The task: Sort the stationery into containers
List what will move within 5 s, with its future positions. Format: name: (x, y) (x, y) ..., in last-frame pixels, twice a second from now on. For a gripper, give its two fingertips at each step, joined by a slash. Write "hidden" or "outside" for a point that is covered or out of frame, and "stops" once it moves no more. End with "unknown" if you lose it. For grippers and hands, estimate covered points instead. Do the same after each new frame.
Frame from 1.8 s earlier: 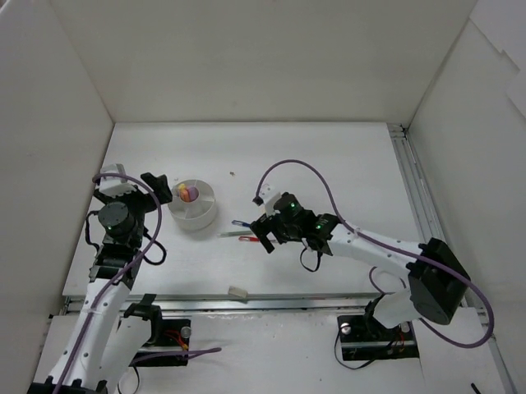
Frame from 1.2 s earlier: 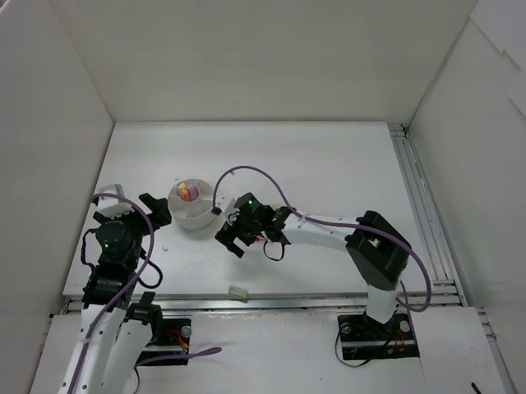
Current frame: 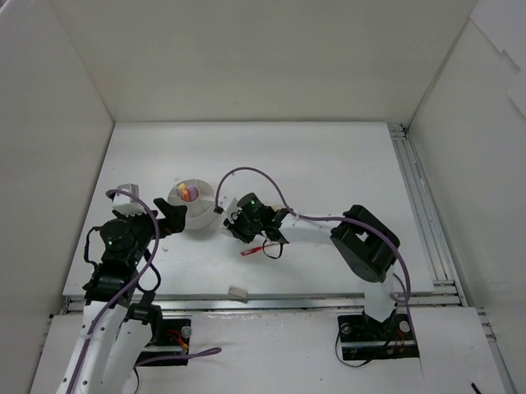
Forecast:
green highlighter: (236, 233) hidden hidden (210, 213) hidden (170, 186) (174, 190) (178, 186) hidden (178, 186) (178, 186)
robot's left gripper: (159, 211)/(185, 206) (193, 210)/(215, 210) (219, 204)/(219, 204) (191, 189)/(193, 189) (144, 158)/(146, 157) (164, 166)/(165, 166) (166, 173)/(170, 172) (143, 170)/(171, 163) (178, 181)/(204, 181) (240, 211)/(258, 227) (249, 193)/(267, 212)
robot's right gripper: (234, 234)/(235, 233) (225, 215)/(226, 214) (223, 220)/(224, 219) (222, 224)/(242, 201) (247, 215)/(272, 196) (257, 220)/(281, 202) (258, 220)/(283, 203) (299, 215)/(329, 210) (351, 233)/(379, 244) (353, 241)/(380, 253) (339, 197)/(367, 192)

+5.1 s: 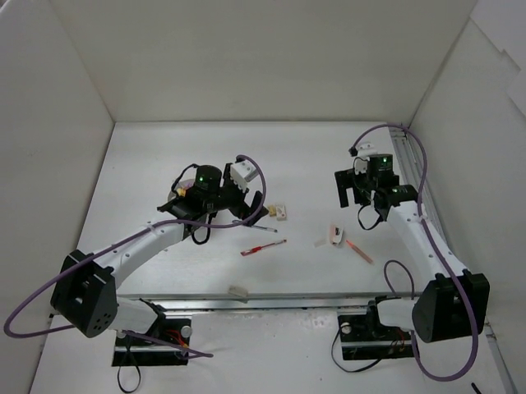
orange highlighter: (359, 251) (359, 251) (359, 252) (356, 249) (351, 231) (322, 206) (312, 201) (310, 202) (313, 203) hidden (367, 190)
robot's left gripper: (250, 192)/(268, 211) (256, 189)/(272, 208) (253, 187)/(270, 206) (250, 179)/(268, 199) (250, 178)/(268, 197) (236, 185)/(257, 202) (223, 188)/(247, 203) (220, 190)/(244, 204) (232, 194)/(255, 211) (290, 212)/(302, 236) (315, 217)/(325, 240)
robot's right gripper: (341, 198)/(369, 191) (345, 230)/(370, 218) (347, 257)/(366, 244) (355, 255)/(356, 254) (350, 235)/(351, 234) (315, 197)/(316, 196) (305, 199)/(307, 197) (305, 203)/(310, 199) (311, 206)/(312, 205) (347, 182)/(348, 182) (364, 196)/(365, 196)

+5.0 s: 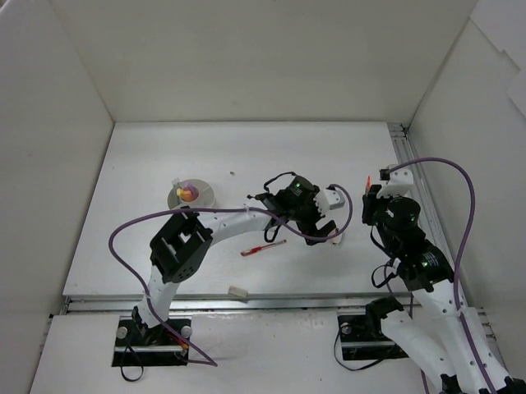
orange highlighter: (367, 190) (369, 195) (366, 198) (361, 200) (356, 203) (325, 221) (307, 237) (302, 240) stops
clear highlighter cap: hidden hidden hidden hidden hidden hidden (241, 244) (227, 272) (222, 287) hidden hidden
robot's left gripper: (316, 217)/(326, 240) (321, 231)/(327, 245) (322, 237)/(322, 237) (316, 240)/(318, 244) (305, 248)/(306, 249) (275, 226)/(276, 227) (244, 218)/(244, 218) (236, 221)/(236, 221) (213, 240)/(235, 242) (208, 287)/(225, 288) (210, 293)/(219, 294)
robot's right gripper: (364, 196)/(365, 196) (366, 202)/(367, 202) (362, 205)/(363, 205) (360, 207)/(361, 207) (357, 208)/(358, 208) (321, 221)/(321, 220) (306, 240)/(306, 239) (303, 243)/(305, 242) (290, 243)/(313, 229) stops

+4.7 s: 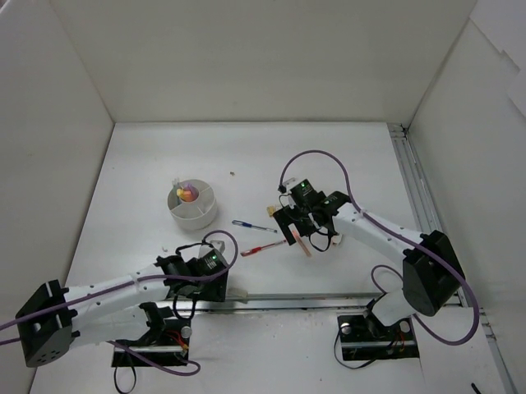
orange highlighter: (302, 242) (302, 242) (302, 242) (302, 242) (302, 242) (298, 243) (294, 244) (287, 224) (278, 195) (274, 198) (275, 219)
clear highlighter cap: hidden hidden hidden hidden hidden hidden hidden hidden (247, 250) (252, 252) (257, 255)
robot's left gripper: (208, 294)/(222, 296) (211, 289)/(221, 290) (215, 293)/(218, 293) (223, 277)/(224, 277) (239, 245)/(240, 245) (250, 256)/(251, 257) (249, 257)/(249, 258) (245, 255)/(246, 256) (243, 255)/(244, 255) (251, 257)/(252, 257) (258, 261)/(259, 262)
robot's right gripper: (289, 239)/(313, 225) (290, 240)/(314, 226) (291, 240)/(315, 226) (304, 229)/(331, 220) (298, 237)/(324, 226) (290, 254)/(311, 243) (298, 250)/(299, 250) (291, 220)/(292, 220) (284, 181)/(284, 180) (280, 195)/(280, 194) (277, 215)/(277, 214)

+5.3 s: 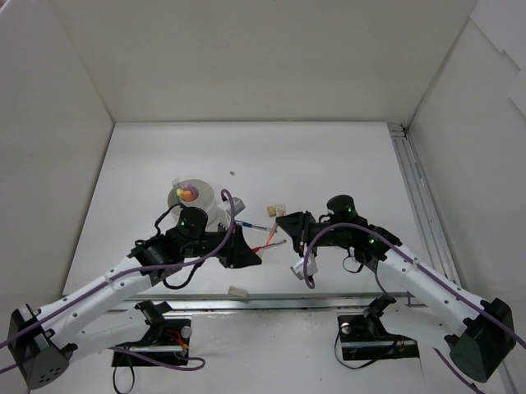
orange highlighter: (275, 227) (272, 231) (273, 235) (274, 236) (273, 236) (272, 234) (273, 234) (274, 233) (274, 235) (275, 237) (275, 240)
robot's right gripper: (276, 223)/(276, 222) (273, 227)/(272, 227) (274, 230)/(273, 229) (275, 233)/(274, 233) (274, 233)/(273, 232) (273, 230)/(273, 230) (275, 229)/(274, 229) (277, 228)/(276, 227) (277, 232)/(277, 232) stops

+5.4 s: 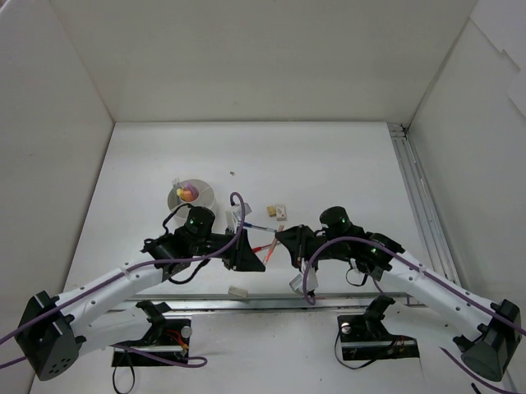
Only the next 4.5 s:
orange highlighter: (275, 242) (271, 245) (267, 242) (266, 237) (267, 238) (266, 236) (266, 235) (253, 266) (249, 228) (242, 197)
clear highlighter cap: (265, 260) (265, 261) (261, 258) (259, 253) (258, 251) (257, 250) (257, 248) (245, 279) (237, 234) (227, 197)
robot's left gripper: (264, 266)/(264, 267) (264, 268)/(265, 268) (260, 263)/(261, 263) (258, 256)/(258, 256) (258, 257)/(258, 257) (256, 251)/(257, 252) (256, 252)/(256, 252) (262, 208)/(268, 215) (231, 184)/(255, 204) (186, 187)/(217, 196)
robot's right gripper: (276, 239)/(275, 238) (271, 241)/(270, 240) (267, 239)/(266, 239) (267, 236)/(266, 236) (268, 239)/(267, 239) (267, 236)/(266, 236) (266, 237)/(265, 237) (256, 262)/(255, 262) (252, 237)/(252, 236) (239, 182)/(239, 181)

